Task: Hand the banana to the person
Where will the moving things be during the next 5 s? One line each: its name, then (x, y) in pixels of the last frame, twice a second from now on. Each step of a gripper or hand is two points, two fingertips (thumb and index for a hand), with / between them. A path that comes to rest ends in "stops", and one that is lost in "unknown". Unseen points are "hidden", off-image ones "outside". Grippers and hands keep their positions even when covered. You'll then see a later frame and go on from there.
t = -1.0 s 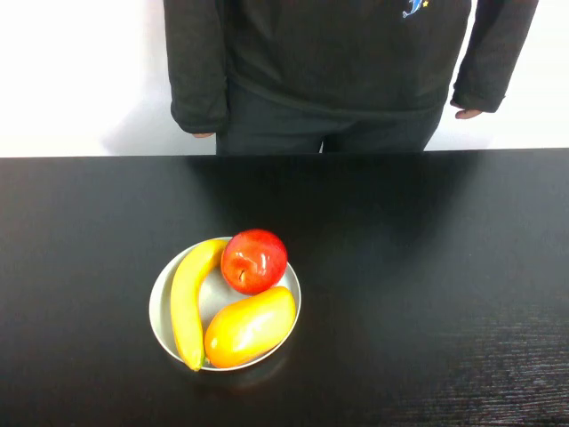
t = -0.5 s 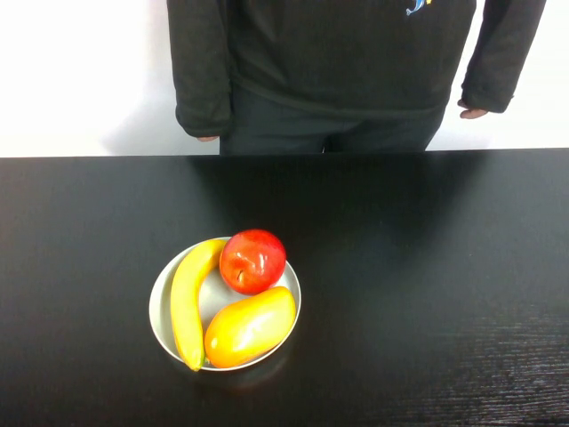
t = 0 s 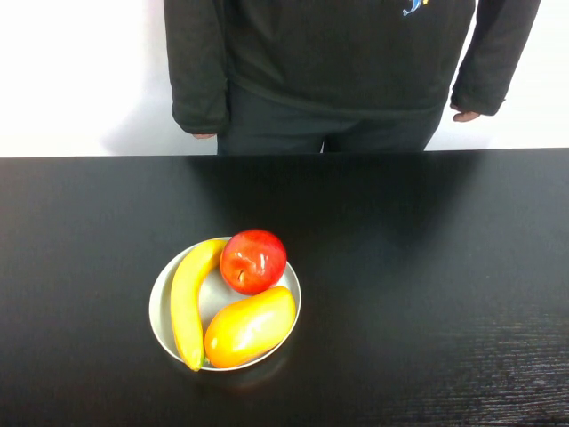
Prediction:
yellow banana: (189, 297) (189, 297) (189, 297) (189, 297) (189, 297) (189, 297) (189, 297) (192, 297) (176, 269) (151, 213) (212, 145)
red apple: (253, 262) (253, 262) (253, 262) (253, 262) (253, 262) (253, 262) (253, 262) (256, 277) (267, 282) stops
yellow-orange mango: (250, 327) (250, 327) (250, 327) (250, 327) (250, 327) (250, 327) (250, 327) (244, 341) stops
white bowl: (225, 304) (225, 304) (225, 304) (225, 304) (225, 304) (225, 304) (225, 304) (226, 313) stops
human hand on the left: (212, 135)/(201, 137) (213, 136)/(202, 138) (213, 136)/(202, 138) (213, 137)/(202, 139) (213, 137)/(202, 139) (213, 136)/(202, 138) (213, 134)/(202, 137) (213, 134)/(202, 137) (203, 133)/(188, 138) (225, 172)/(275, 195) (241, 181)/(333, 221)
human hand on the right: (452, 106)/(454, 119) (453, 105)/(457, 119) (475, 109)/(483, 124) (484, 101)/(501, 104) (457, 93)/(474, 96) (457, 94)/(469, 99) (452, 93)/(460, 99) (451, 93)/(458, 98) (451, 91)/(456, 96) (456, 82)/(459, 89) (464, 78)/(467, 85)
robot's left gripper: outside outside outside (14, 343)/(14, 343) (155, 325)/(156, 325) (174, 285)/(209, 297) (173, 291)/(206, 303) (181, 297)/(209, 307) (170, 276)/(192, 284) (99, 226)/(127, 241) (227, 104)/(248, 128)

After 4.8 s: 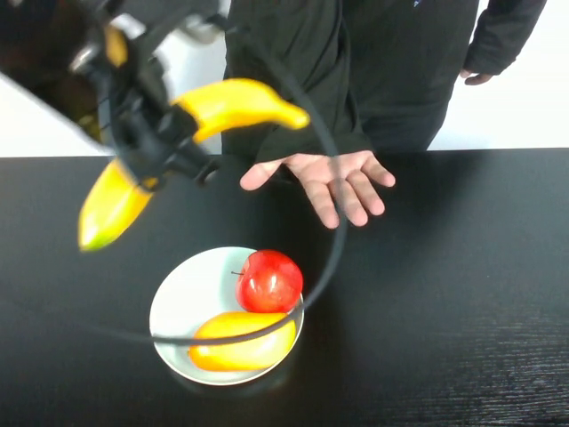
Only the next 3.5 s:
yellow banana: (169, 145) (277, 146) (322, 149) (327, 154) (322, 156) (317, 155) (309, 155) (302, 154)
human hand on the left: (244, 185)/(333, 225) (238, 175)/(334, 215) (236, 164)/(327, 205) (260, 155)/(315, 197) (286, 152)/(310, 177) (294, 151)/(310, 165) (288, 151)/(303, 164) (281, 150)/(296, 162)
human hand on the right: (462, 75)/(466, 83) (467, 82)/(470, 88) (468, 84)/(471, 90) (466, 85)/(469, 91) (468, 87)/(469, 92) (466, 86)/(467, 94) (459, 84)/(462, 94) (458, 84)/(461, 94)
robot's left gripper: (154, 134)/(180, 156) (287, 116)/(305, 138) (307, 145)/(322, 165) (294, 126)/(326, 162) (213, 112)/(223, 123) (62, 263)/(63, 263) (35, 287)/(36, 287) outside

